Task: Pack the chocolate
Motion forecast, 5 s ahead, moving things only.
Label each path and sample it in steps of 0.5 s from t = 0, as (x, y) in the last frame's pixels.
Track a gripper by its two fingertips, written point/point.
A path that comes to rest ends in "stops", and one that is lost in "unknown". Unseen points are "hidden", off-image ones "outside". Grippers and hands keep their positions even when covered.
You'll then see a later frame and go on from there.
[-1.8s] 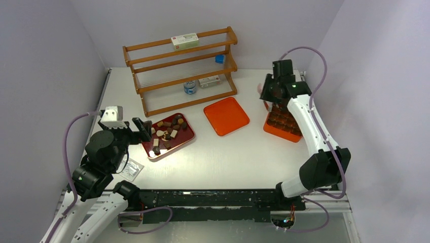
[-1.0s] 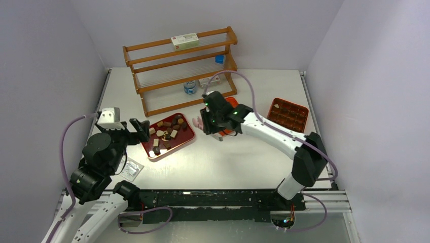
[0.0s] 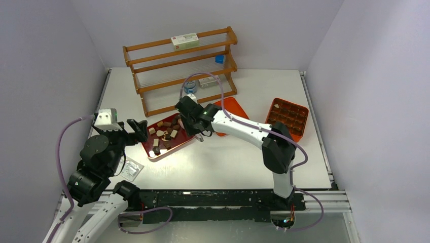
pink-tipped metal tongs: (191, 130) (187, 132) (188, 135) (189, 137) (192, 138) (194, 138) (194, 139) (210, 151) (220, 160) (217, 161) (212, 158)
robot's left gripper: (123, 122)/(145, 120) (123, 122)/(145, 120) (123, 122)/(145, 120) (123, 122)/(145, 120) (125, 122)/(145, 120) (148, 125)/(160, 123) (164, 125)/(174, 124) (154, 123)/(168, 123) (152, 123)/(167, 123) (152, 123)/(166, 123) (163, 125)/(176, 125)
robot's right gripper: (189, 132)/(195, 130) (186, 133)/(192, 131) (185, 134)/(191, 131) (188, 137)/(194, 134) (188, 137)/(195, 134) (191, 137)/(198, 134) (189, 140)/(194, 136) (209, 153)/(215, 150) (219, 163)/(226, 159) (216, 163)/(222, 160) (210, 160)/(215, 157)

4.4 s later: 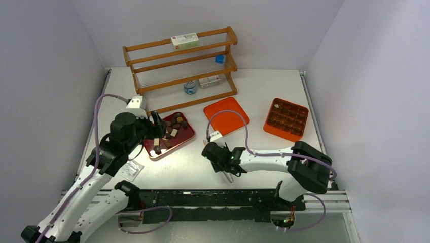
pink-tipped metal tongs: (218, 161) (214, 159) (199, 147) (194, 140) (191, 135) (192, 132) (191, 131) (191, 131) (193, 134) (194, 137) (194, 138)
robot's left gripper: (152, 123)/(167, 123) (160, 125)/(173, 125) (175, 130)/(186, 130) (170, 131)/(181, 131) (144, 122)/(159, 121) (137, 122)/(153, 121) stops
robot's right gripper: (216, 164)/(223, 160) (213, 162)/(218, 159) (195, 149)/(200, 146) (191, 145)/(196, 141) (190, 141)/(196, 137) (192, 134)/(198, 131) (191, 134)/(197, 131) (189, 134)/(195, 130) (193, 136)/(198, 132) (192, 140)/(198, 137) (193, 141)/(198, 138)

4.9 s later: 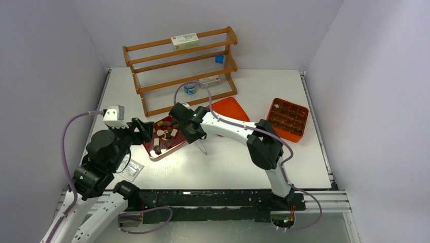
pink-tipped metal tongs: (194, 138) (195, 139) (197, 141) (214, 153) (215, 153) (212, 150) (209, 146) (206, 142) (198, 136) (191, 131) (189, 129)
robot's left gripper: (136, 122)/(153, 122) (136, 122)/(152, 122) (137, 122)/(153, 122) (140, 123)/(155, 122) (140, 123)/(155, 122) (143, 123)/(157, 123) (170, 125)/(180, 124) (185, 127)/(193, 127) (166, 122)/(178, 122) (139, 119)/(159, 120) (136, 119)/(157, 119)
robot's right gripper: (192, 141)/(198, 138) (193, 143)/(198, 139) (194, 143)/(199, 140) (213, 155)/(218, 152) (212, 156)/(220, 152) (214, 154)/(221, 152) (210, 149)/(215, 146) (206, 144)/(211, 141) (197, 140)/(202, 137) (190, 136)/(195, 133) (191, 135)/(196, 132)

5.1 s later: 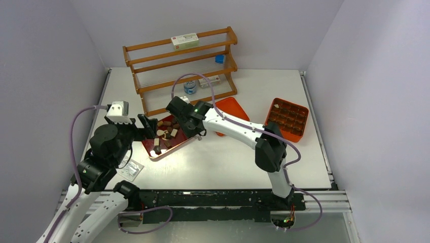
pink-tipped metal tongs: (189, 128) (189, 128) (189, 128) (195, 126) (224, 116) (254, 105) (278, 107) (290, 112) (295, 111) (294, 110) (272, 109)
robot's left gripper: (135, 119)/(156, 119) (134, 119)/(155, 119) (134, 119)/(155, 119) (134, 119)/(155, 119) (135, 119)/(156, 119) (138, 119)/(159, 121) (141, 119)/(161, 121) stops
robot's right gripper: (191, 135)/(196, 132) (191, 133)/(196, 130) (189, 133)/(194, 130) (191, 129)/(194, 127) (221, 107)/(224, 107) (260, 103)/(264, 103) (283, 112)/(286, 113) (293, 118)/(297, 120) (296, 115)/(299, 116) (294, 115)/(299, 116) (291, 114)/(296, 116)

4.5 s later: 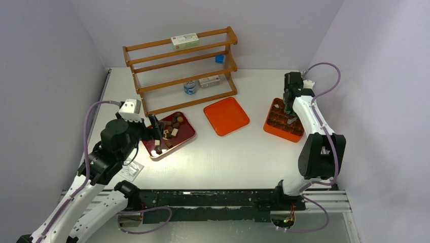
pink-tipped metal tongs: (294, 110) (270, 109) (247, 108) (219, 116) (198, 127) (188, 132) (187, 135) (188, 136) (189, 137) (189, 133) (197, 123)
white chocolate piece: (174, 134) (174, 134) (174, 134) (174, 134) (174, 134) (174, 134) (174, 134) (174, 134) (174, 134) (174, 129) (173, 119)
robot's left gripper: (144, 120)/(164, 122) (143, 120)/(163, 122) (140, 119)/(161, 122) (131, 118)/(153, 121) (126, 119)/(148, 120) stops
robot's right gripper: (294, 115)/(299, 116) (290, 114)/(295, 116) (255, 107)/(260, 107) (217, 117)/(222, 116) (191, 134)/(196, 132) (188, 137)/(193, 133) (188, 138)/(192, 133) (188, 140)/(193, 134) (189, 139)/(193, 135) (189, 138)/(192, 134) (195, 124)/(199, 121)

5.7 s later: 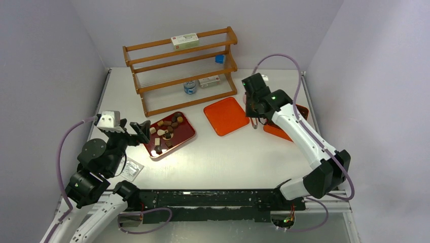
pink-tipped metal tongs: (251, 111) (268, 111) (275, 113) (275, 114) (274, 113) (249, 113) (215, 122) (179, 136) (172, 143) (173, 145) (173, 146)
robot's right gripper: (250, 113)/(254, 113) (266, 115)/(270, 116) (273, 116)/(277, 117) (272, 116)/(279, 118) (272, 116)/(278, 118) (253, 113)/(260, 113) (215, 122)/(221, 121) (180, 140)/(185, 137) (174, 149)/(179, 145) stops

